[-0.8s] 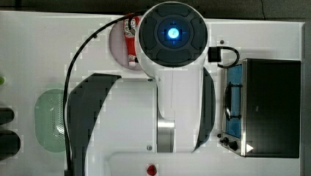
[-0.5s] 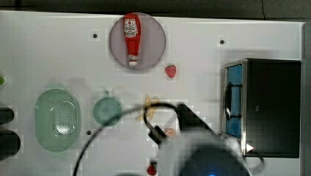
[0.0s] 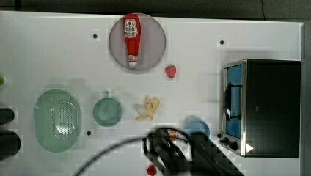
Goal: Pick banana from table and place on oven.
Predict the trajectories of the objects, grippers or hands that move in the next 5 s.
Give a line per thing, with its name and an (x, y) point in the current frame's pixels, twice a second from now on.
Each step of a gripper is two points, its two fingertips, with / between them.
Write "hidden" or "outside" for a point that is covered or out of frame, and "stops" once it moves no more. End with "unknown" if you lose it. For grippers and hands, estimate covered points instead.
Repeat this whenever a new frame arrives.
peeled toy banana: (149, 108) (149, 108) (149, 108) hidden hidden hidden hidden hidden hidden (204, 107) (251, 94)
gripper: (193, 169)/(165, 138) (175, 123)/(155, 102) (171, 117)/(155, 101) (163, 113)/(148, 99) (157, 116)/(144, 102) (149, 117)/(141, 109) (149, 107)/(144, 101) (152, 98)/(146, 91) (165, 110)/(157, 99) (203, 100)/(195, 89) (263, 104)/(255, 95)

